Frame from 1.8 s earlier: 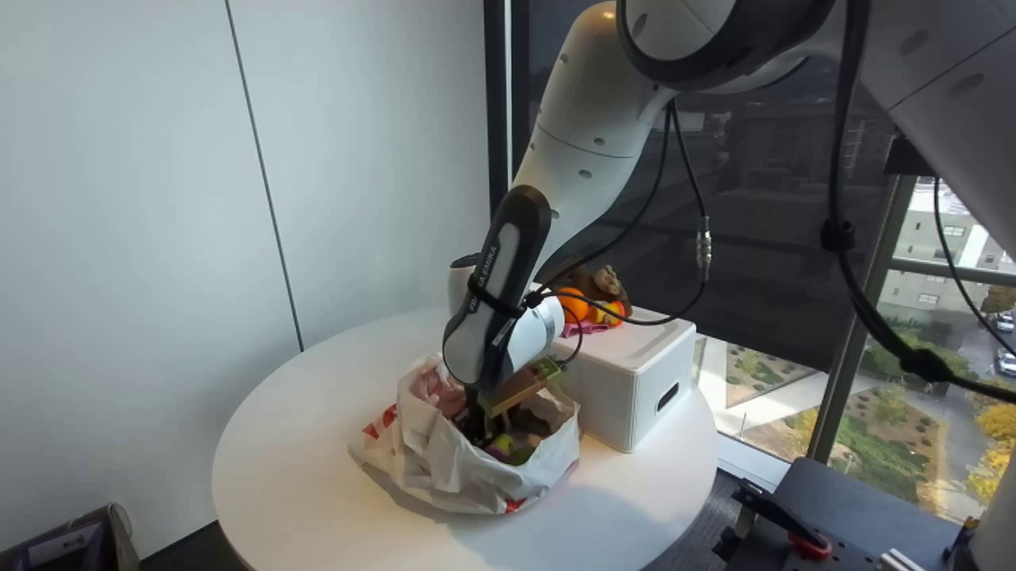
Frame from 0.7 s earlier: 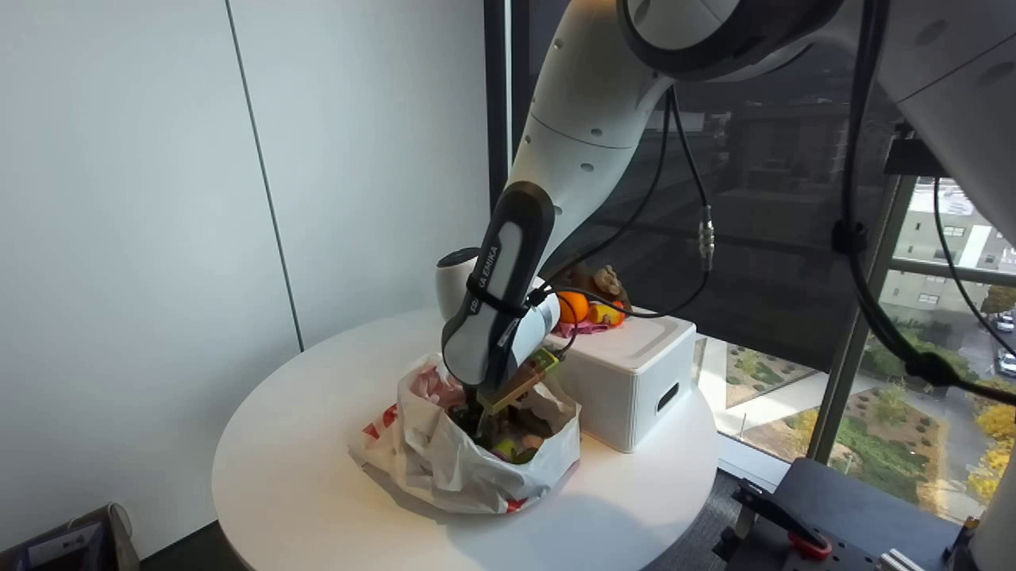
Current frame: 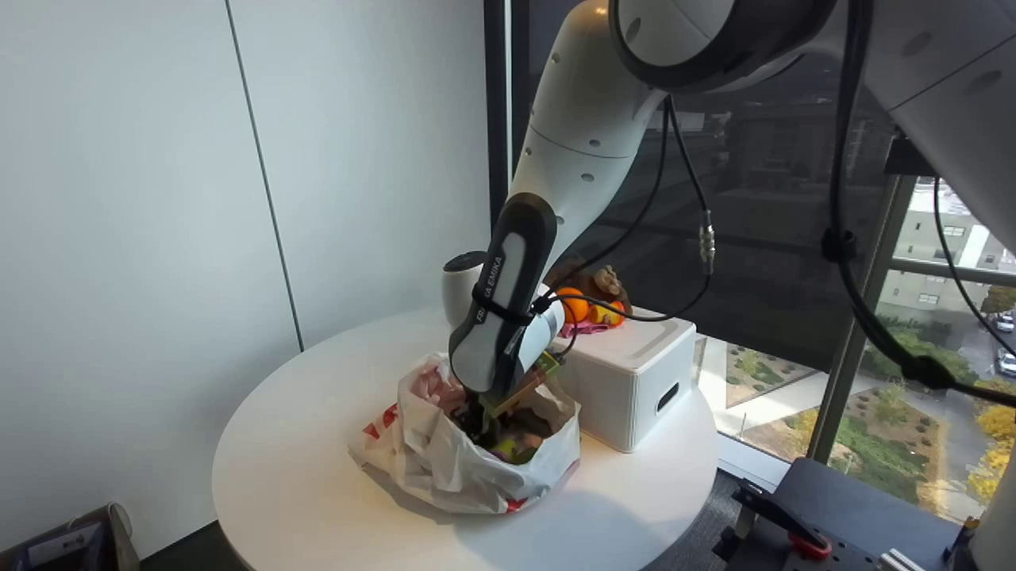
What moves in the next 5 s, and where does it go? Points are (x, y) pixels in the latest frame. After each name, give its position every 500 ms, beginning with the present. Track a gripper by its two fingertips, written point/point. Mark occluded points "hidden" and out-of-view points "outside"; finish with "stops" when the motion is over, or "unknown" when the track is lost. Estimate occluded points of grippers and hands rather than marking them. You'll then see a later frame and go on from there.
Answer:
red plush radish with green leaves: (491, 436) (496, 428) (508, 399) (525, 324) (563, 278) (610, 281) (614, 306) stops
gripper: (504, 425)/(481, 443) (493, 433)/(489, 436) (507, 404)/(503, 406) (515, 321)/(512, 321) (567, 251)/(563, 251) (603, 273)/(599, 273) (607, 305)/(603, 305) (607, 302)/(593, 303) (617, 296)/(580, 299) (624, 299)/(581, 304) (600, 326)/(560, 338)

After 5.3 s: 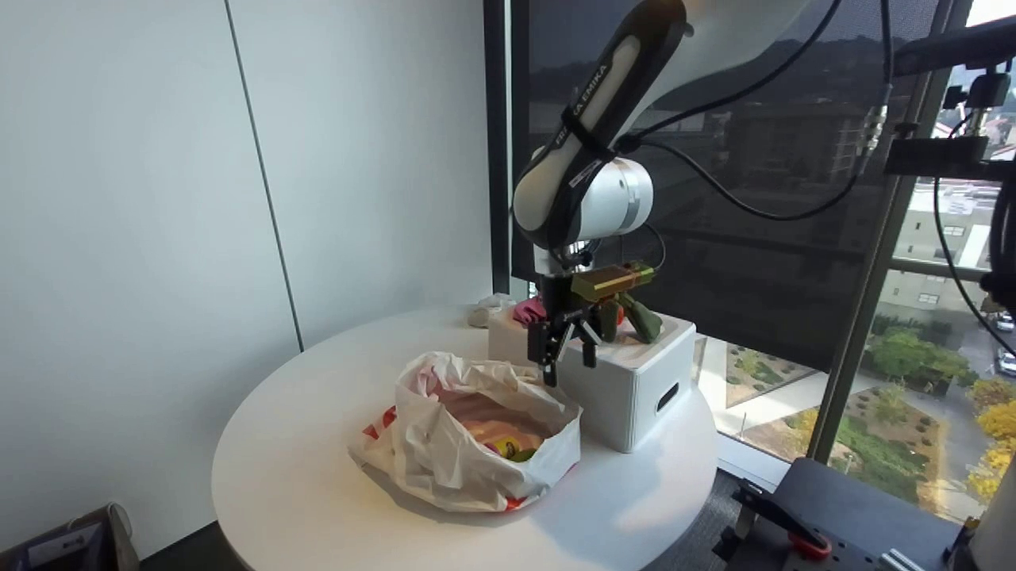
small yellow tub with purple lid: (503, 449) (503, 449) (503, 449) (503, 449) (503, 448) (499, 443) (502, 398) (548, 348) (594, 326) (614, 324) (619, 332)
gripper: (589, 366)/(553, 384) (555, 394)/(525, 420) (531, 412)/(502, 439) (526, 429)/(492, 454) (520, 442)/(489, 462) (509, 445)/(487, 459) (503, 400)/(479, 411) (561, 342)/(536, 350) (613, 327)/(587, 333) (631, 327)/(604, 332) (639, 327)/(599, 334)

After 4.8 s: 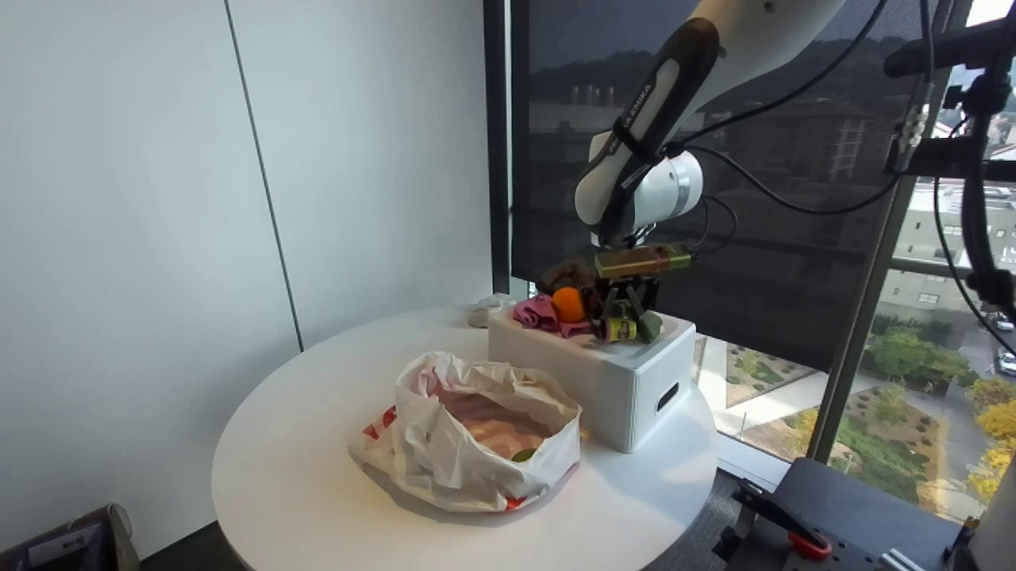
green lime: (525, 463) (525, 463) (525, 463) (525, 463) (525, 463) (525, 463) (525, 463) (525, 463) (525, 463) (517, 445) (510, 357)
gripper: (635, 330)/(604, 335) (640, 324)/(595, 331) (604, 334)/(561, 348) (566, 371)/(528, 394) (552, 406)/(517, 431) (548, 426)/(512, 449) (552, 442)/(511, 463) (554, 458)/(513, 481) (547, 464)/(517, 483) (531, 445)/(502, 464) (525, 357)/(495, 369)

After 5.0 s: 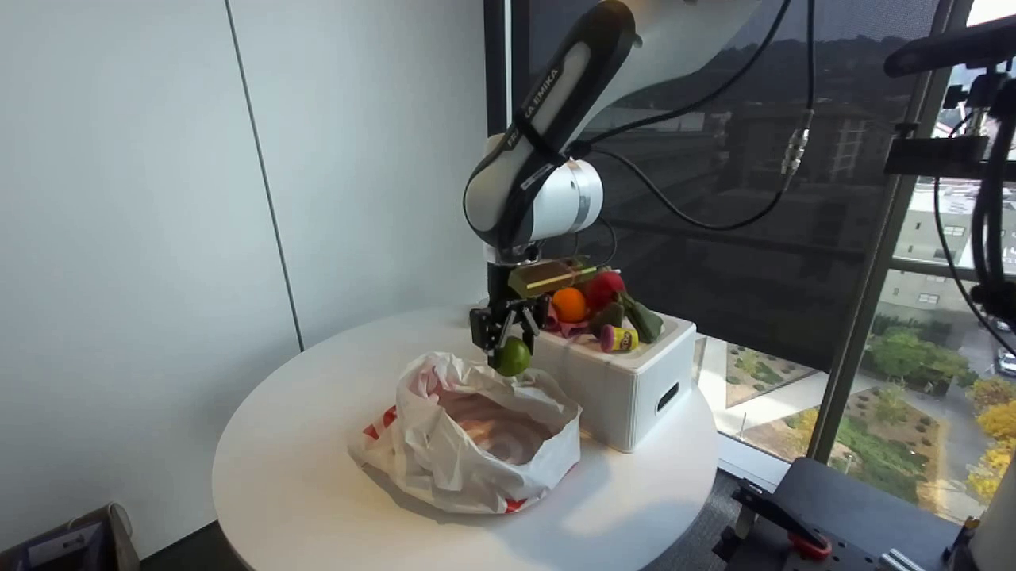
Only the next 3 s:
green lime: (510, 357) (556, 286) (586, 248) (591, 259) (584, 274) (578, 285) (583, 289)
gripper: (525, 357)/(495, 369) (577, 266)/(545, 271) (603, 246)/(572, 254) (605, 252)/(577, 262) (606, 262)/(575, 273) (604, 252)/(567, 265) (612, 262)/(569, 275)

